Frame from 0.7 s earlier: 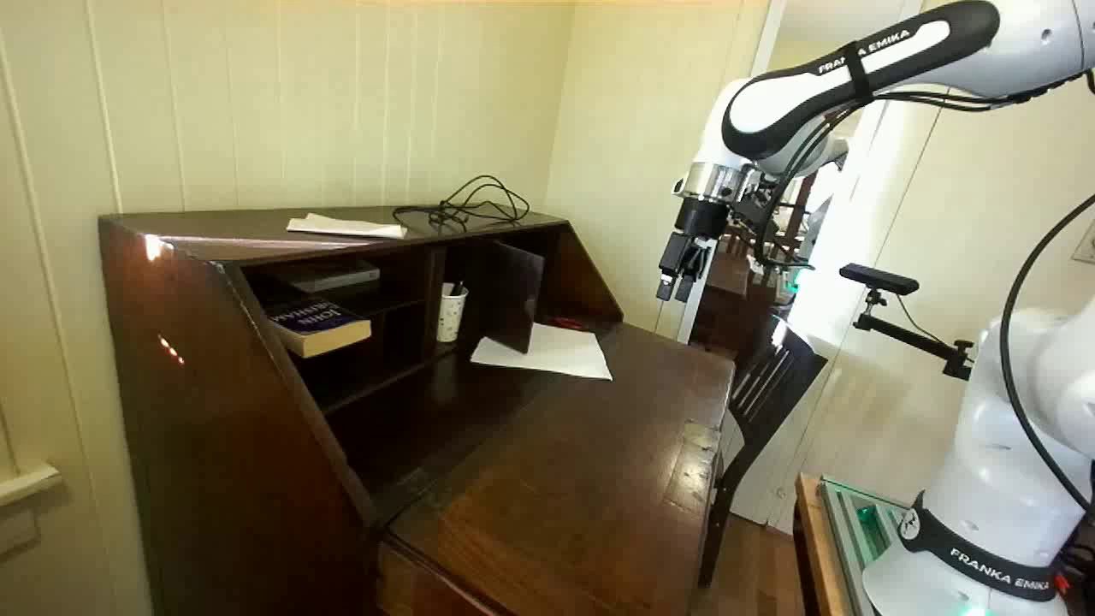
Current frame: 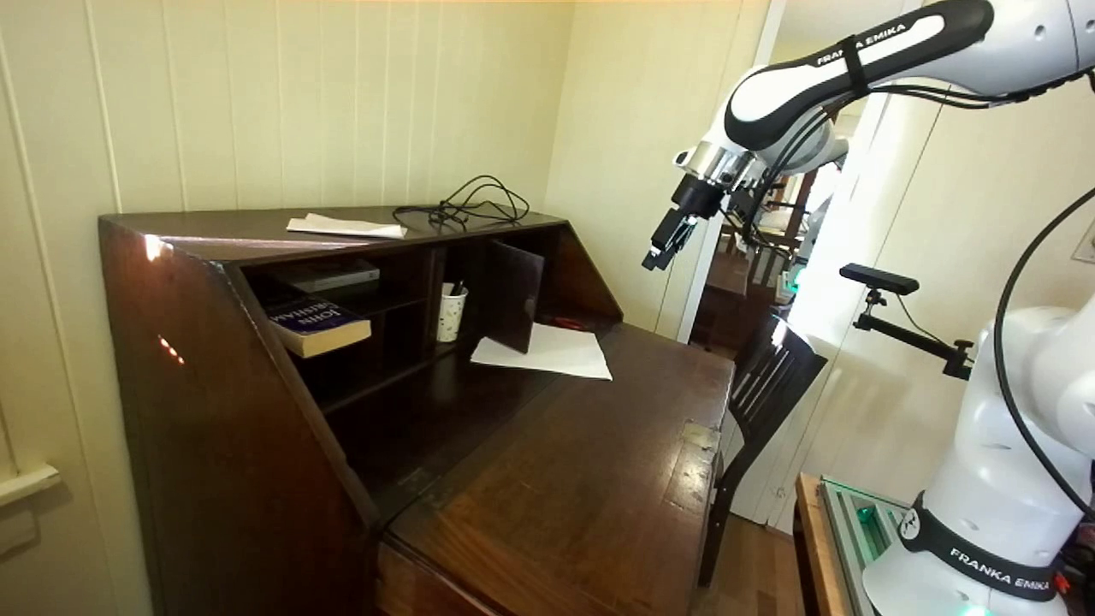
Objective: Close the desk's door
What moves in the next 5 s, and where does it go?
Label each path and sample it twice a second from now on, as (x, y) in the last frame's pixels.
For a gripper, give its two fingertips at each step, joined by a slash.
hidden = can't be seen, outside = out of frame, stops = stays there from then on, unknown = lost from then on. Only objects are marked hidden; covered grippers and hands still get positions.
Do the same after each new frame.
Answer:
gripper: (660, 268)/(647, 269) (633, 231)/(635, 232) (616, 231)/(618, 229) (587, 227)/(584, 229) (549, 243)/(542, 248) (526, 257)/(519, 254) (520, 245)/(520, 228) (536, 228)/(531, 218) (543, 243)/(536, 232) (546, 261)/(537, 244) (536, 272)/(527, 255)

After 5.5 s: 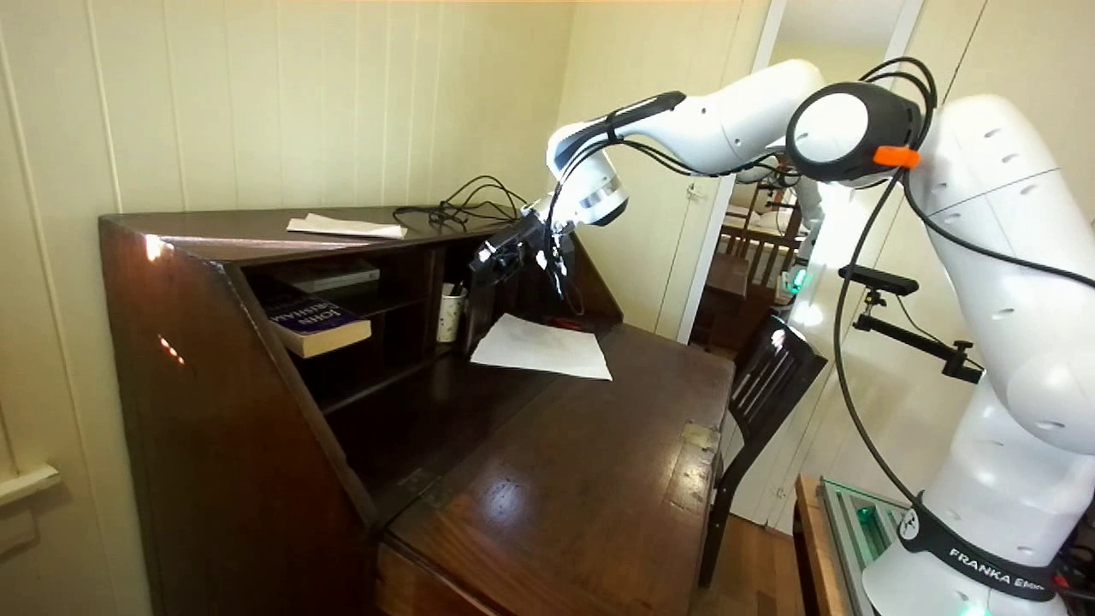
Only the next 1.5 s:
gripper: (484, 288)/(475, 272) (458, 286)/(447, 279) (487, 309)/(479, 305) (542, 334)/(535, 334)

